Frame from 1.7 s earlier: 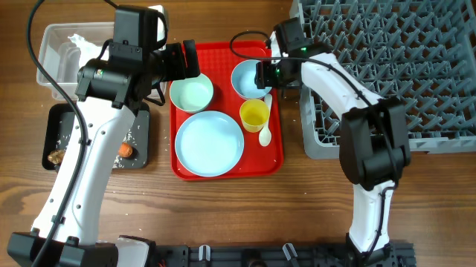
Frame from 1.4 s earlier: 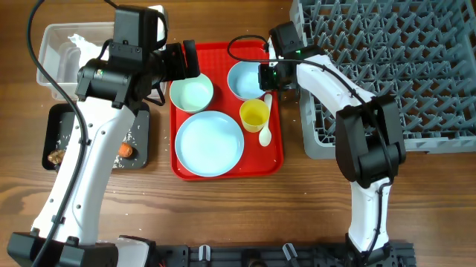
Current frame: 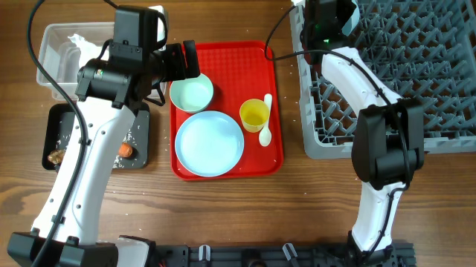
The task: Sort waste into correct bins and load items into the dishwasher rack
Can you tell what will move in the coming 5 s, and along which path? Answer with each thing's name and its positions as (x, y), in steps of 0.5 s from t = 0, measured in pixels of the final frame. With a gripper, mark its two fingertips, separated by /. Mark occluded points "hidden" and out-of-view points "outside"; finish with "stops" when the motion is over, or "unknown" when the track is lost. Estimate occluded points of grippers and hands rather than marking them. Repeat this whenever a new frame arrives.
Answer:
light blue bowl: (343, 18) (339, 20) hidden hidden (319, 43) (319, 43) (319, 43) (319, 43) (319, 43) hidden (319, 43)
pale green bowl: (191, 92) (191, 92) (191, 92) (191, 92) (191, 92) (191, 92) (211, 83) (287, 43) hidden (362, 66) (363, 61)
robot's left gripper: (154, 59)/(195, 55) (154, 59)/(195, 55) (154, 59)/(195, 55) (154, 59)/(195, 55) (69, 104)/(89, 69) (82, 99)/(110, 69) (87, 96)/(118, 69) stops
robot's right gripper: outside (348, 1)/(349, 1) (294, 25)/outside (300, 6)/outside (229, 55)/(259, 49) (204, 96)/(220, 95) (218, 85)/(219, 85) (378, 64)/(379, 64) (380, 67)/(380, 67) (370, 60)/(370, 59) (363, 50)/(363, 50)

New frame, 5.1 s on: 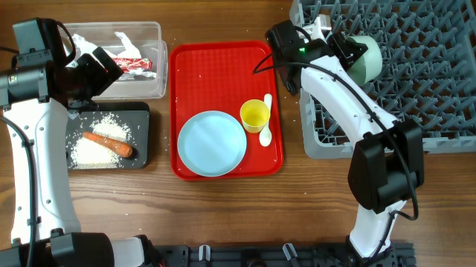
pale green bowl: (364, 60) hidden hidden hidden (326, 97) stops
yellow cup: (254, 115) (254, 115) (254, 115) (254, 115) (254, 115) (254, 115) (252, 113) (241, 81) (237, 59) (237, 61) (278, 70)
robot's left gripper: (87, 96)/(118, 69) (87, 96)/(118, 69) (87, 96)/(118, 69) (87, 96)/(118, 69) (129, 90)/(159, 68) (226, 109)/(250, 110) (240, 103)/(244, 103) (232, 84)/(232, 84) (225, 62)/(225, 62) stops
robot's right gripper: (365, 47)/(366, 47) (335, 67)/(342, 60) (290, 94)/(312, 65) (236, 97)/(266, 80) (258, 96)/(281, 90) (314, 70)/(341, 73) (315, 74)/(341, 77) (292, 62)/(315, 60) (256, 59)/(265, 44) (241, 72)/(246, 60) (255, 69)/(262, 62)

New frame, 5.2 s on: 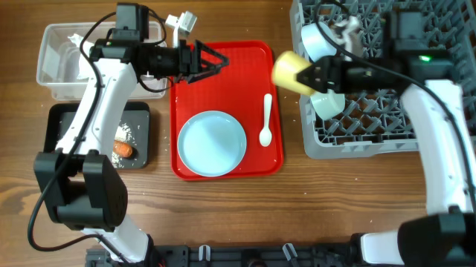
yellow cup: (295, 73) (367, 116) (355, 128) (357, 130) (357, 130) (357, 130) (357, 130) (357, 130) (357, 130) hidden hidden
white spoon: (266, 122) (266, 122) (266, 122) (266, 122) hidden hidden hidden (398, 135) stops
light blue plate: (212, 144) (212, 144) (212, 144) (212, 144) (212, 144) (213, 144) (213, 144) (213, 144) (213, 144) (219, 140) (227, 134)
robot's left gripper: (221, 69)/(228, 62) (222, 87)/(244, 86) (219, 88)/(244, 89) (198, 94)/(221, 87) (159, 96)/(182, 80) (153, 98)/(181, 79) stops
robot's right gripper: (298, 79)/(313, 81) (359, 114)/(385, 123) (345, 110)/(382, 124) (292, 86)/(327, 89) (257, 120)/(274, 118) (266, 123)/(268, 123) (327, 82)/(330, 82) (407, 118)/(409, 120) (391, 104)/(415, 135) (246, 113)/(274, 108) (253, 130)/(261, 126)

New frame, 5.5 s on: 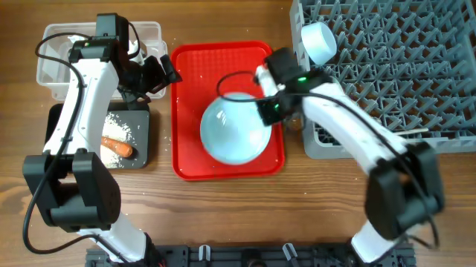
light blue plate: (236, 128) (328, 45) (370, 32) (373, 50) (378, 56) (378, 55) (386, 45) (398, 30) (382, 37) (367, 58) (370, 59)
robot's right gripper: (266, 114)/(267, 114) (400, 31)/(401, 31) (405, 30)/(405, 30) (401, 33)/(416, 31) (390, 68)/(409, 82) (384, 75)/(400, 89) (397, 73)/(397, 73) (458, 36)/(459, 36) (422, 24)/(422, 24) (381, 29)/(415, 17) (356, 46)/(407, 39)

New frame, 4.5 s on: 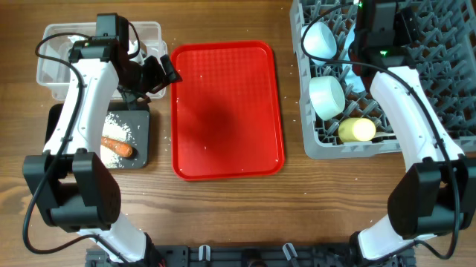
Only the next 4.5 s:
robot's left gripper: (152, 98)/(181, 79) (152, 98)/(181, 79) (152, 98)/(181, 79) (152, 98)/(181, 79) (152, 98)/(181, 79) (152, 98)/(180, 79) (104, 91)/(149, 86) (121, 134)/(161, 134) (128, 142)/(165, 141) (128, 142)/(165, 141)
robot's right gripper: (381, 29)/(415, 17) (356, 46)/(407, 39) (318, 81)/(358, 66) (328, 121)/(370, 109) (318, 145)/(358, 132) stops

